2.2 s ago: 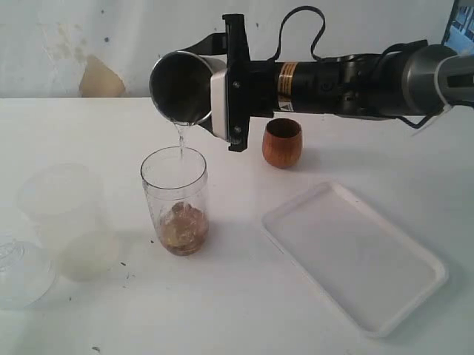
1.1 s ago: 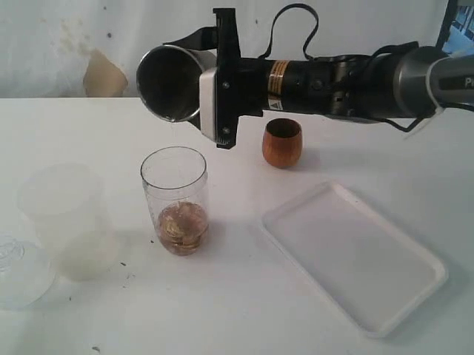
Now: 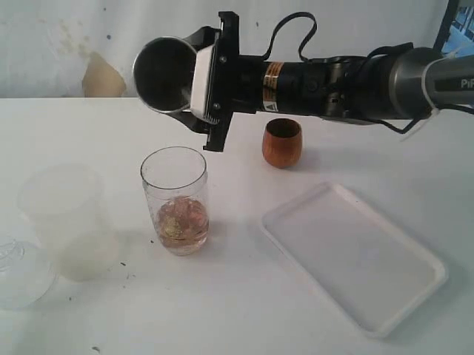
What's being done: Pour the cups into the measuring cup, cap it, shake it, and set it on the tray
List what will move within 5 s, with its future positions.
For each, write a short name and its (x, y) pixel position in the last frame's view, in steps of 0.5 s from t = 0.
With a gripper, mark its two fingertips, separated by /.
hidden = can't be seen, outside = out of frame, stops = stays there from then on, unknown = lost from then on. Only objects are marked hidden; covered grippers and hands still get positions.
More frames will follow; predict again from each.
steel cup: (174, 78) (191, 75) (211, 80) (216, 114) (221, 133) (219, 134) (217, 137) (213, 141) stops
right gripper: (173, 44)/(163, 111) (196, 55)/(169, 95) (206, 72)/(184, 84) (211, 108)/(191, 119) (215, 125)/(196, 137) (213, 127)/(194, 139) (211, 129)/(191, 141) (209, 132)/(188, 153) (212, 109)/(187, 140) (221, 64)/(190, 100) (185, 6)/(187, 19)

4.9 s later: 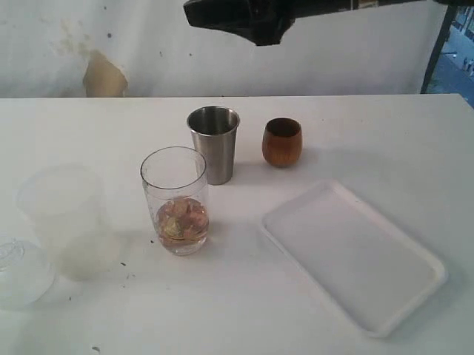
right gripper: (185, 6)/(187, 19) outside outside (311, 74)/(302, 120) (369, 68)/(363, 91) (412, 21)/(404, 41) outside outside outside outside outside

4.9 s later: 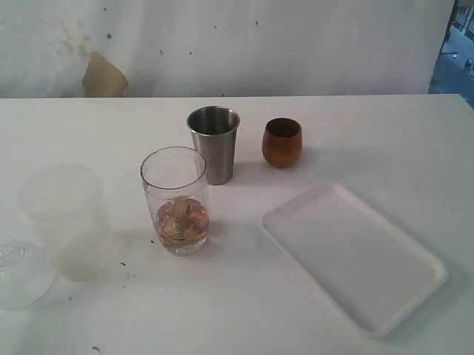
clear domed lid: (19, 272) (19, 272) (19, 272) (19, 272) (19, 272) (19, 272) (19, 272) (19, 272) (20, 273) (18, 255) (6, 187)
left gripper: outside outside outside outside outside outside (13, 244)/(0, 235) (21, 255)/(0, 249) (27, 260)/(1, 252) (19, 264)/(0, 256) outside

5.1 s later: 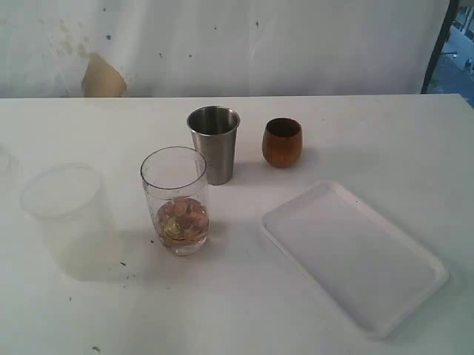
clear domed lid: (3, 169) (64, 158) (125, 146) (172, 139) (167, 145) (169, 149) (171, 154) stops
left gripper: outside outside outside (172, 120)/(145, 112) (168, 126)/(141, 118) (170, 131)/(144, 123) (174, 137)/(149, 128) (177, 141)/(151, 131) (177, 142)/(152, 132) (181, 145)/(153, 133) (185, 125)/(158, 115)

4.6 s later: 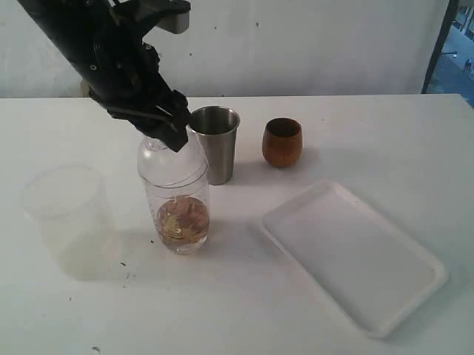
left gripper: (181, 146)/(153, 134) (186, 119)/(159, 110) (147, 94)/(139, 85) (157, 128)/(164, 101) (167, 146)/(175, 114) (166, 152)/(175, 120) (166, 154)/(175, 122) (171, 157)/(177, 124) (166, 160)/(174, 129) (163, 160)/(170, 129) (162, 160)/(170, 129)

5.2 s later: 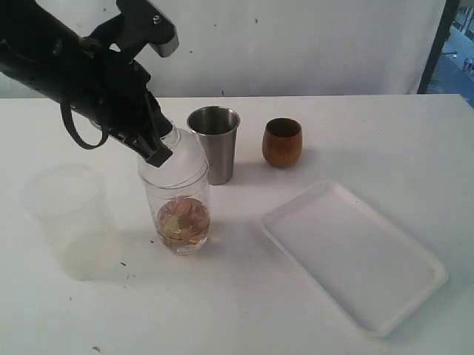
clear measuring cup: (177, 201) (178, 200) (177, 199) (173, 205) (171, 209) stops
clear domed lid: (173, 158) (174, 157) (173, 155) (169, 164) stops
left gripper: (161, 160)/(170, 129) (161, 160)/(170, 127) (158, 158)/(169, 126) (148, 165)/(166, 138) (151, 159)/(171, 132) (153, 157)/(173, 129) (147, 140)/(169, 109) (151, 159)/(160, 109) (158, 157)/(162, 104) (150, 185)/(155, 119) (133, 210)/(147, 121)

